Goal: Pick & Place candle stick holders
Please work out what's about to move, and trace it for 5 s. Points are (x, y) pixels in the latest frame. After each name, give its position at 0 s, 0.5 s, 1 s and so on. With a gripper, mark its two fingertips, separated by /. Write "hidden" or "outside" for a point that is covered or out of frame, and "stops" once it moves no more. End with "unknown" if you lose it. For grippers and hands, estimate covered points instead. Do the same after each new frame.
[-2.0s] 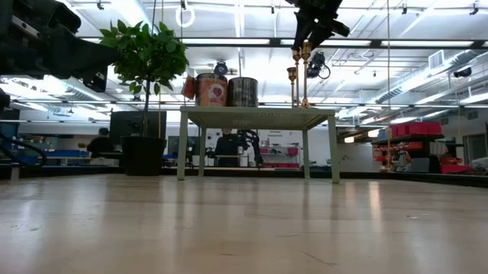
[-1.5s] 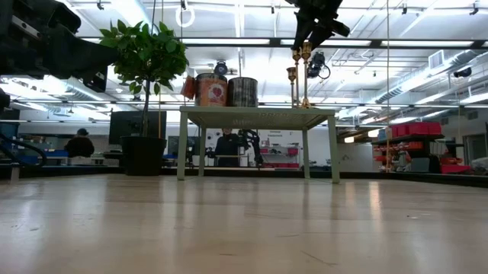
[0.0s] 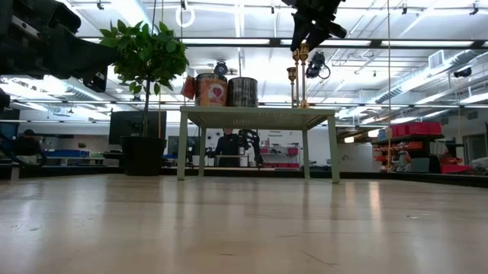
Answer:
robot's right gripper: (290, 52)/(299, 56) (289, 51)/(300, 57) (287, 50)/(301, 57) (288, 46)/(302, 55) (296, 26)/(309, 38) (311, 14)/(318, 31) (320, 51)/(324, 60) (314, 61)/(315, 65) (310, 73)/(310, 73) (303, 73)/(303, 73) (315, 67)/(315, 67)

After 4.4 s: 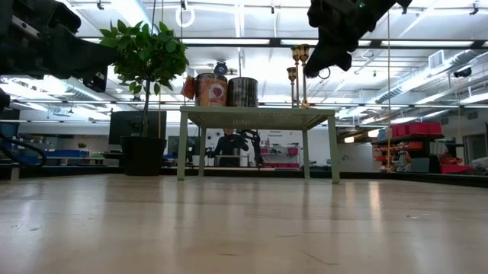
robot's right gripper: (304, 74)/(304, 74) (307, 64)/(307, 64) (348, 69)/(348, 69) (369, 69)/(369, 69) (379, 76)/(379, 76) (385, 77)/(385, 77) (395, 67)/(395, 67) (400, 56)/(400, 56) (398, 57)/(398, 57) stops

